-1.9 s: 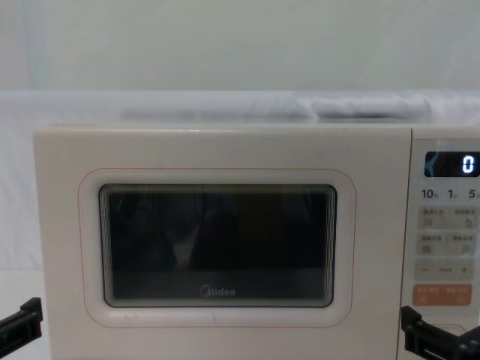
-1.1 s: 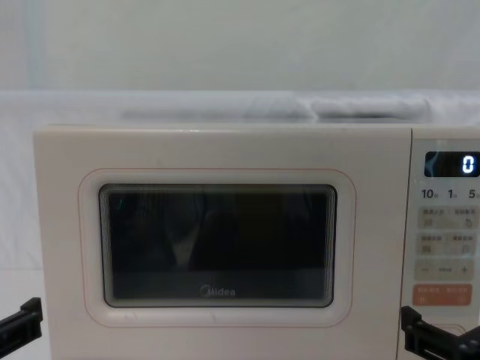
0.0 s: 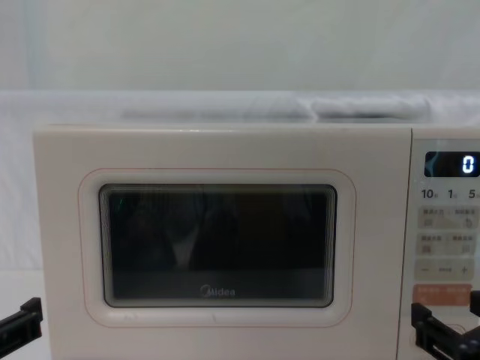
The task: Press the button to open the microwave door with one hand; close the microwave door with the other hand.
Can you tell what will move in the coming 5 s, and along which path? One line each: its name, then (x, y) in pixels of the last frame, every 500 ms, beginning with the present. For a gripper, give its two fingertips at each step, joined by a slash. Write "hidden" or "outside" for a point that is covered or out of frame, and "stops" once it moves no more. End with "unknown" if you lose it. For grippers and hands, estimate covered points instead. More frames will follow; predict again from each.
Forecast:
right gripper: (416, 313)/(475, 301) (437, 310)/(461, 305) (439, 308)/(457, 304) (441, 306)/(454, 304) (442, 307)/(450, 305) (440, 318)/(448, 317) (437, 329)/(445, 328) (434, 335)/(442, 334) (431, 334)/(438, 333) (426, 333)/(434, 332) (421, 332)/(429, 331)

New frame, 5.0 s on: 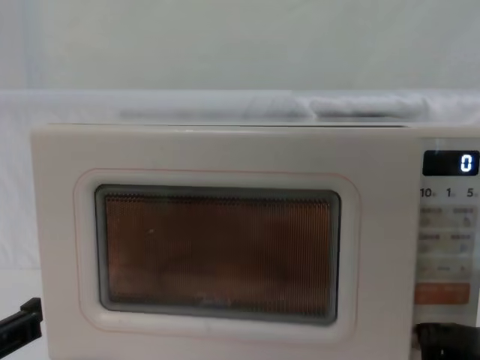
cream microwave door: (223, 254) (186, 279) (31, 286) stops
right gripper: (421, 332)/(429, 331) (421, 332)/(429, 331) (421, 333)/(430, 332) (424, 336)/(432, 335) (453, 320)/(459, 319) (477, 308)/(478, 306) outside outside outside outside outside

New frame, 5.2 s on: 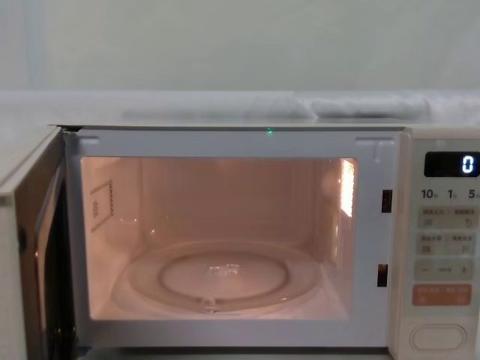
cream microwave door: (30, 286) (30, 286) (30, 286) (30, 286) (30, 286) (30, 286) (30, 286) (160, 282) (227, 262) (227, 253) (226, 251)
left gripper: outside outside outside outside outside outside outside (98, 160)/(90, 156) (199, 154)/(191, 150) (283, 168)/(275, 164) (312, 176)/(304, 172)

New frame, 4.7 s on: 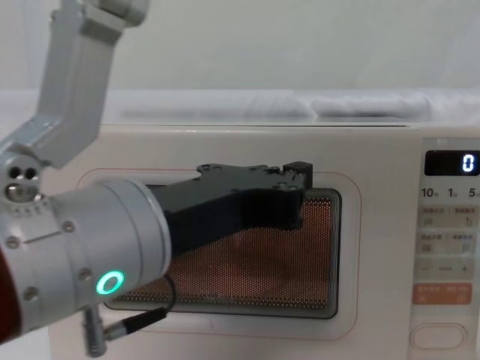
left gripper: (308, 177)/(300, 173) (315, 175)/(307, 171) (321, 160)/(313, 157) (324, 153)/(316, 150) (326, 148)/(318, 145) (324, 149)/(316, 146) (330, 154)/(321, 151) (335, 159)/(326, 156) (306, 173)/(296, 169) (212, 205)/(201, 201) (95, 243)/(85, 239)

